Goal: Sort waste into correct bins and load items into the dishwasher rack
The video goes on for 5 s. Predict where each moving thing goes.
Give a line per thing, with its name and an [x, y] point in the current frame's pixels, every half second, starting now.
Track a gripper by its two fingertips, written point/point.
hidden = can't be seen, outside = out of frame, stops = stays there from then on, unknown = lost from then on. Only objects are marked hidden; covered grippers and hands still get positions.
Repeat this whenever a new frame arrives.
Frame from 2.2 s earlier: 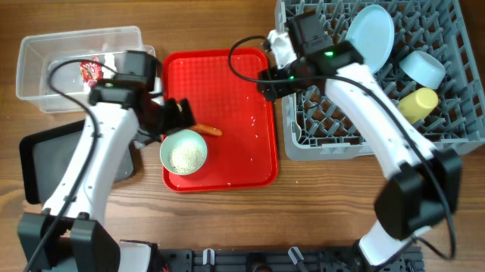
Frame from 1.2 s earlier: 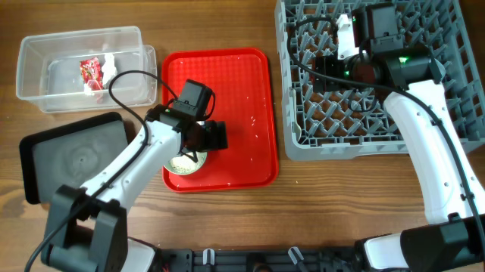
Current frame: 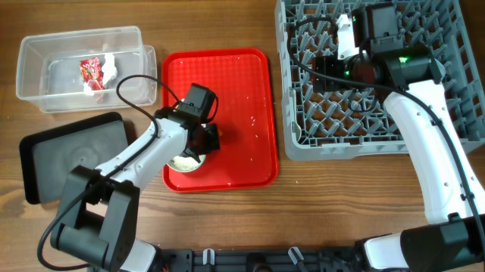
mint green bowl: [184, 150] [182, 148] [164, 143] [110, 130] [93, 125] [93, 119] [91, 116] [93, 119] [94, 121] [99, 116] [150, 115]
white rice: [186, 155] [183, 153] [165, 148] [110, 136] [92, 141] [94, 152] stops
robot's left gripper: [207, 147]/[208, 147] [206, 142]/[206, 142] [182, 131]/[182, 131] [116, 110]/[116, 110] [93, 110]/[93, 110] [84, 107]/[84, 107] [81, 105]/[81, 105] [81, 105]/[81, 105] [85, 110]/[85, 110] [83, 109]/[83, 109] [151, 103]/[151, 103]

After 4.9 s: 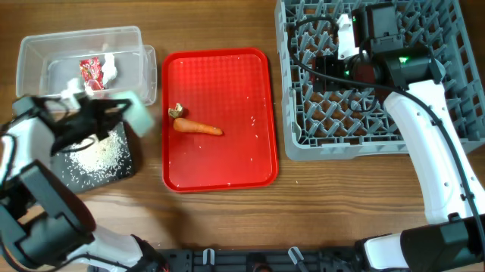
mint green bowl: [135, 113] [210, 126] [231, 132] [248, 138] [249, 138] [247, 138] [243, 127] [242, 108] hidden [377, 36] [344, 50]
robot's left gripper: [130, 103]/[130, 103] [224, 126]/[224, 126] [243, 136]/[257, 141] [183, 117]/[210, 115] [136, 121]/[167, 110] stops
robot's right gripper: [312, 76]/[346, 73] [312, 75]/[346, 72] [310, 75]/[346, 72] [291, 82]/[324, 77] [250, 121]/[275, 112] [260, 134]/[270, 131] [265, 131]/[265, 131] [298, 60]/[298, 60] [393, 32]/[393, 32] [386, 43]/[386, 43] [355, 54]/[355, 54]

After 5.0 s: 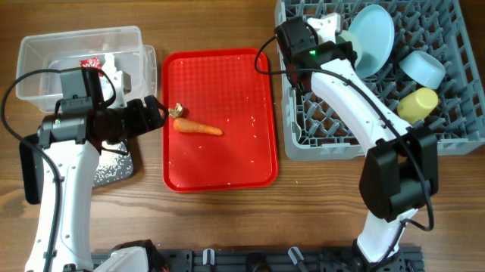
mint green bowl: [344, 50] [352, 44] [351, 46] [336, 55] [320, 71] [316, 79] stops
orange carrot: [197, 127] [197, 127] [197, 127] [197, 127] [197, 127] [197, 127] [197, 127] [197, 127] [197, 129] [194, 139] [186, 147]
robot's left gripper: [136, 123]/[167, 112] [136, 124]/[167, 112] [136, 124]/[167, 112] [136, 124]/[167, 112] [135, 124]/[168, 112] [135, 125]/[168, 112] [146, 132]/[173, 109] [182, 139]/[205, 111] [186, 139]/[203, 116] [188, 141]/[194, 134] [179, 147]/[183, 142]
robot's right gripper: [355, 54]/[355, 54] [362, 52]/[362, 51] [360, 48]/[360, 48] [346, 69]/[347, 69] [283, 61]/[307, 55] [220, 99]/[241, 82] [237, 78]/[267, 64] [316, 55]/[353, 52] [321, 56]/[357, 54] stops

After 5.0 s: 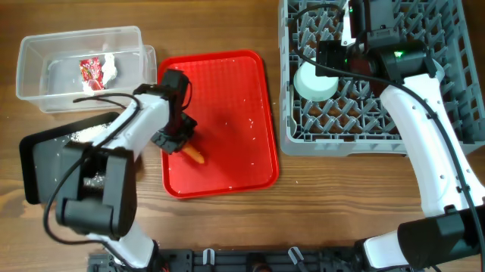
orange carrot: [186, 147] [124, 146] [90, 162] [70, 172] [70, 172] [70, 172] [70, 172] [70, 172] hidden hidden [70, 172]
robot's left gripper: [179, 147]/[183, 142] [114, 148]/[118, 141] [61, 166]/[61, 158] [65, 184]/[66, 166] [73, 169]/[79, 133] [138, 114]/[167, 91] [160, 105]/[189, 93] [169, 118]/[186, 111] [176, 120]/[177, 119] [139, 123]/[139, 122] [70, 142]/[72, 139]

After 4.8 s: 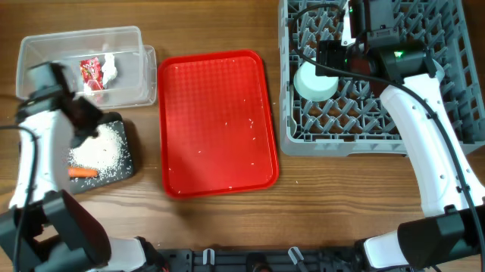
robot's left gripper: [91, 127]/[92, 127] [54, 165]/[61, 151] [61, 151]/[71, 127] [150, 106]/[184, 99] [154, 140]/[190, 137] [139, 144]/[179, 144] [135, 147]/[175, 147] stops
robot's right gripper: [321, 57]/[357, 56] [321, 57]/[357, 56] [321, 57]/[357, 56] [304, 51]/[342, 49] [312, 84]/[353, 84] [337, 106]/[382, 104] [336, 125]/[379, 124] [332, 127]/[373, 127] [360, 147]/[406, 148] [365, 129]/[407, 133] [349, 137]/[390, 137]

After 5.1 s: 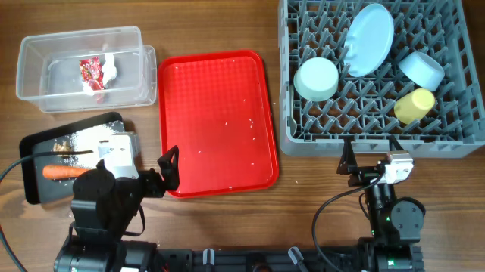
robot's left gripper: [135, 148]/[176, 148] [135, 148]/[176, 148] [135, 148]/[176, 148] [138, 168]/[178, 167] [133, 151]/[174, 153] [134, 142]/[175, 146] stops

